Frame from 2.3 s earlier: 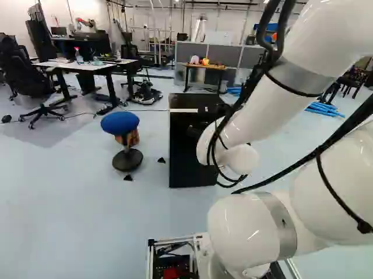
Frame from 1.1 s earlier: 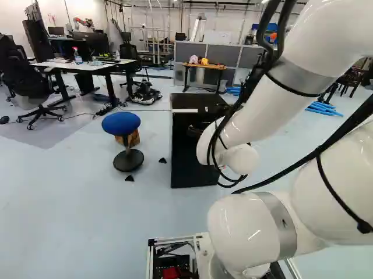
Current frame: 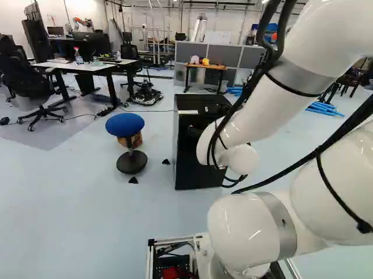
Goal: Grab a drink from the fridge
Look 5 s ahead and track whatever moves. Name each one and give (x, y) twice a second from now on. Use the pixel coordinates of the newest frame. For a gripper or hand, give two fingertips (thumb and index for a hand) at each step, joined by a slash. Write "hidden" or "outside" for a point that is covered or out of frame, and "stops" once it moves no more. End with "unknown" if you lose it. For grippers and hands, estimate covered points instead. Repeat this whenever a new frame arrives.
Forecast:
black mini fridge door: (205, 150) (209, 150) (213, 151) stops
robot's right gripper: (191, 126)/(216, 126) (191, 126)/(216, 126) (191, 126)/(216, 126) (191, 126)/(216, 126) (186, 125)/(211, 124) (182, 123)/(207, 123) (180, 122)/(205, 124) (179, 121)/(204, 126) (179, 123)/(203, 129) stops

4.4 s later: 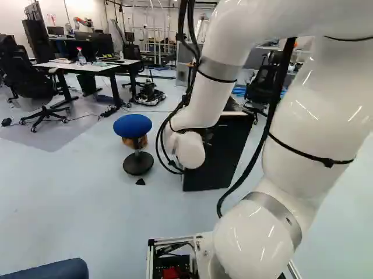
robot's right gripper: (180, 124)/(204, 130) (181, 124)/(204, 130) (182, 124)/(205, 130) (183, 125)/(205, 130) (182, 123)/(204, 129) (183, 122)/(204, 127) (185, 120)/(205, 126) (186, 118)/(206, 124) stops

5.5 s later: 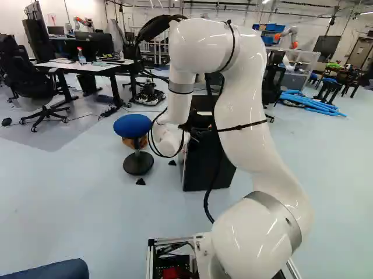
black mini fridge door: (214, 152) (214, 152) (214, 152) (214, 152) (215, 154) (215, 156) (216, 158) (217, 160) (220, 163) (222, 166) (225, 169)
robot's right gripper: (191, 118)/(210, 126) (191, 117)/(209, 125) (191, 117)/(209, 125) (192, 118)/(211, 127) (193, 120)/(212, 129) (195, 123)/(214, 132) (196, 125)/(217, 135) (200, 129)/(221, 139) (205, 132)/(227, 142) (211, 136)/(234, 148) (219, 141)/(243, 155)

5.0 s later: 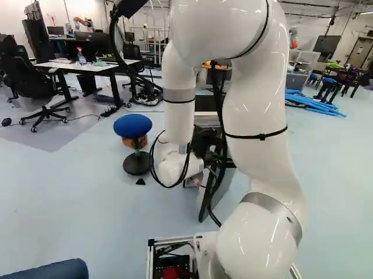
black mini fridge door: (225, 169) (230, 171) (235, 173) (241, 174) (247, 176) (253, 176) (259, 175) (264, 174) (269, 173) (272, 171) (275, 169)
robot's right gripper: (219, 141)/(243, 155) (229, 146)/(253, 163) (239, 148)/(261, 169) (250, 150)/(266, 174) (257, 154)/(266, 180) (265, 155)/(267, 181) (269, 156)/(266, 180) (273, 152)/(267, 175) (278, 148)/(271, 169) (282, 142)/(276, 163) (285, 136)/(281, 157)

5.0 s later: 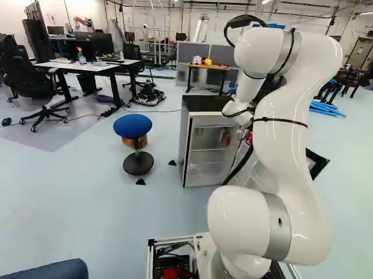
white game controller: hidden hidden hidden hidden hidden hidden hidden hidden (16, 268) (8, 254) (5, 247)
human hand on the left: outside outside outside outside outside outside outside outside (8, 266)/(27, 260) (2, 248)/(16, 243) (0, 242)/(11, 238)
human hand on the right: outside outside outside outside outside outside outside outside outside (4, 257)/(25, 257) (1, 253)/(20, 250)
robot's right gripper: (285, 136)/(281, 157) (283, 131)/(283, 152) (278, 129)/(282, 149) (267, 125)/(279, 145) (255, 123)/(272, 140) (240, 123)/(261, 137) (225, 125)/(247, 135) (213, 129)/(235, 135) (211, 134)/(233, 139) (209, 138)/(231, 143) (206, 140)/(226, 144)

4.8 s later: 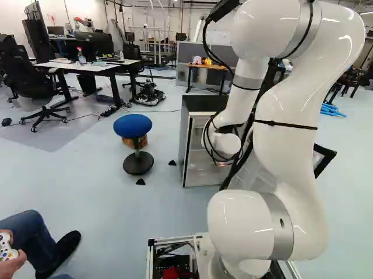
white game controller: (5, 248) (4, 246) (3, 244) (2, 241) (2, 241) (2, 241) (4, 243) (9, 243) stops
human hand on the left: (0, 242)/(12, 239) (0, 240)/(10, 237) (0, 238)/(8, 236) (0, 236)/(6, 234) (0, 236)/(6, 234) (0, 235)/(6, 234) (0, 236)/(9, 235) (3, 237)/(18, 233) stops
human hand on the right: (1, 254)/(20, 251) (0, 251)/(18, 248) (0, 249)/(16, 246) (0, 246)/(14, 244) (0, 246)/(14, 244) (0, 245)/(15, 244) (0, 247)/(17, 244) (7, 245)/(25, 244) stops

